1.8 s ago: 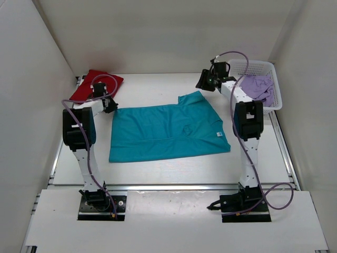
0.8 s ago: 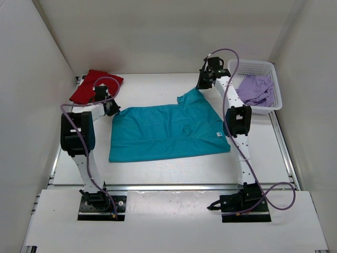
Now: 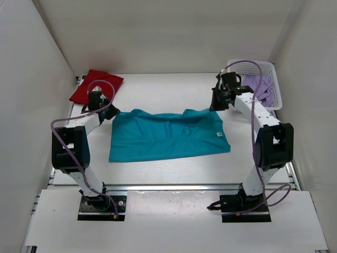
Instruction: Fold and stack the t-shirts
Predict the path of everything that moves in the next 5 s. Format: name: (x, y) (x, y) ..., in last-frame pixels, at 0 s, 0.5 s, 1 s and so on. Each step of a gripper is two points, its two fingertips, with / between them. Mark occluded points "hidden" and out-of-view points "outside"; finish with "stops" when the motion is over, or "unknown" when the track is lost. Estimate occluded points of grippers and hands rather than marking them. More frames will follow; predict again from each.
teal t-shirt: (169, 135) (170, 137) (172, 141) stops
robot's left gripper: (119, 111)/(119, 111) (114, 115)/(114, 115) (116, 131)/(116, 131) (115, 122)/(117, 120) (132, 130)/(133, 129) (125, 135)/(126, 135) (140, 126)/(141, 126) (132, 130)/(132, 130) (128, 133)/(129, 132) (125, 133)/(125, 132) (141, 128)/(142, 128)
robot's right gripper: (210, 110)/(211, 110) (217, 121)/(218, 121) (221, 141)/(222, 142) (215, 140)/(217, 140) (196, 130)/(197, 130) (190, 155)/(191, 154) (218, 124)/(221, 126) (219, 125)/(223, 128) (219, 125)/(220, 126) (221, 124)/(224, 127) (202, 126)/(203, 126)

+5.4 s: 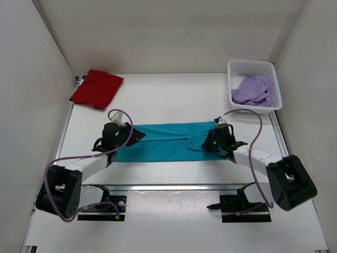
teal t-shirt: (171, 142) (171, 142) (171, 141) (168, 130) (164, 119) (164, 119) (171, 120) (184, 121) (184, 121) (183, 125) (179, 127)
robot's left gripper: (144, 135)/(145, 134) (142, 136)/(144, 135) (145, 138)/(146, 137) (145, 137)/(146, 136) (140, 137)/(141, 137) (135, 135)/(136, 135) (135, 137)/(136, 137) (144, 156)/(148, 156) (157, 158)/(163, 158) (161, 160)/(161, 160) (156, 165)/(156, 165)
robot's right gripper: (202, 146)/(203, 146) (206, 153)/(208, 153) (205, 134)/(206, 135) (180, 100)/(181, 100) (176, 81)/(181, 81) (167, 142)/(172, 142) (168, 141)/(169, 141) (199, 147)/(205, 149) (198, 163)/(202, 164) (198, 168)/(199, 168) (196, 165)/(197, 165)

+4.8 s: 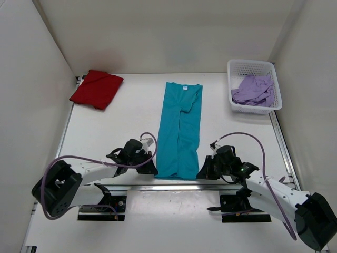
teal t-shirt: (180, 132) (179, 118) (180, 114) (180, 113) (180, 113) (178, 113) (175, 117) stops
robot's left gripper: (158, 172)/(158, 172) (160, 130)/(160, 130) (162, 115)/(162, 115) (159, 116)/(160, 115) (166, 116)/(167, 115) (164, 136)/(165, 136) (163, 141)/(163, 141) (159, 138)/(159, 138) (146, 146)/(155, 143) (151, 143)/(156, 141) (152, 142)/(156, 141)
robot's right gripper: (197, 176)/(198, 177) (198, 137)/(199, 138) (198, 118)/(199, 118) (199, 112)/(202, 113) (182, 116)/(183, 116) (177, 124)/(178, 124) (178, 106)/(180, 107) (172, 115)/(173, 115) (159, 115)/(160, 115) (171, 112)/(176, 112) (196, 146)/(202, 148)

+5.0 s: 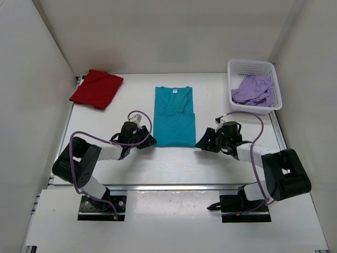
teal t-shirt: (174, 117) (174, 117) (172, 123) (170, 137) (170, 125) (168, 116) (167, 115) (166, 115) (164, 115) (167, 113) (157, 102)
robot's left gripper: (152, 142)/(156, 141) (153, 142)/(155, 141) (152, 149)/(152, 149) (146, 152)/(146, 152) (153, 111)/(153, 111) (142, 104)/(146, 102) (156, 108)/(157, 107) (145, 117)/(147, 115) (136, 121)/(146, 114) (152, 117)/(153, 117) (153, 84)/(153, 84)
robot's right gripper: (195, 145)/(202, 147) (191, 144)/(194, 145) (191, 149)/(192, 150) (192, 159)/(193, 159) (194, 110)/(195, 110) (185, 95)/(188, 96) (182, 102)/(183, 103) (179, 115)/(180, 115) (175, 105)/(179, 107) (176, 104)/(181, 105) (187, 123)/(192, 124)

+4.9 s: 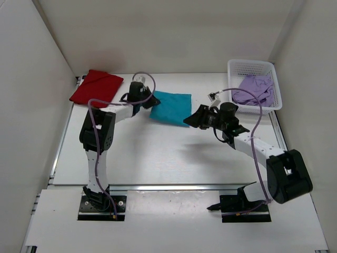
teal t-shirt: (171, 109) (106, 79) (101, 85) stops
purple t-shirt: (254, 91) (254, 91) (254, 91) (254, 91) (254, 91) (254, 91) (254, 91) (251, 78) (213, 70) (174, 135) (169, 144)
robot's left gripper: (159, 102)/(159, 102) (94, 82)/(100, 71) (88, 106)/(91, 94) (170, 129)/(181, 128) (170, 154)/(181, 157) (167, 150)/(177, 152) (162, 146)/(172, 148) (155, 139)/(165, 140) (139, 124)/(148, 121) (124, 120)/(134, 116) (138, 137)/(142, 137)
robot's right gripper: (183, 120)/(188, 121) (184, 133)/(189, 134) (184, 133)/(186, 133) (221, 85)/(223, 86) (243, 93)/(251, 96) (246, 92)/(250, 93) (243, 93)/(245, 94) (251, 65)/(252, 66) (226, 18)/(228, 17) (190, 66)/(191, 66) (197, 83)/(203, 84)

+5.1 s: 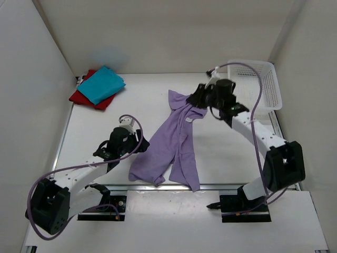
purple t-shirt: (169, 144) (169, 143) (171, 140) (176, 138) (175, 130) (174, 125) stops
robot's left gripper: (138, 143)/(148, 143) (145, 153)/(145, 153) (142, 132)/(142, 132) (135, 128)/(135, 128) (143, 107)/(143, 107) (125, 120)/(134, 116) (112, 145)/(118, 140) (115, 140)/(119, 136) (119, 136)/(119, 136) (127, 132)/(127, 132) (130, 134)/(130, 134)
robot's right gripper: (187, 100)/(189, 100) (180, 146)/(189, 144) (197, 138)/(198, 138) (210, 137)/(211, 137) (210, 125)/(211, 126) (207, 114)/(212, 117) (201, 140)/(205, 141) (202, 140)/(207, 141) (213, 146)/(220, 149) (222, 156)/(228, 159) (217, 156)/(220, 158)

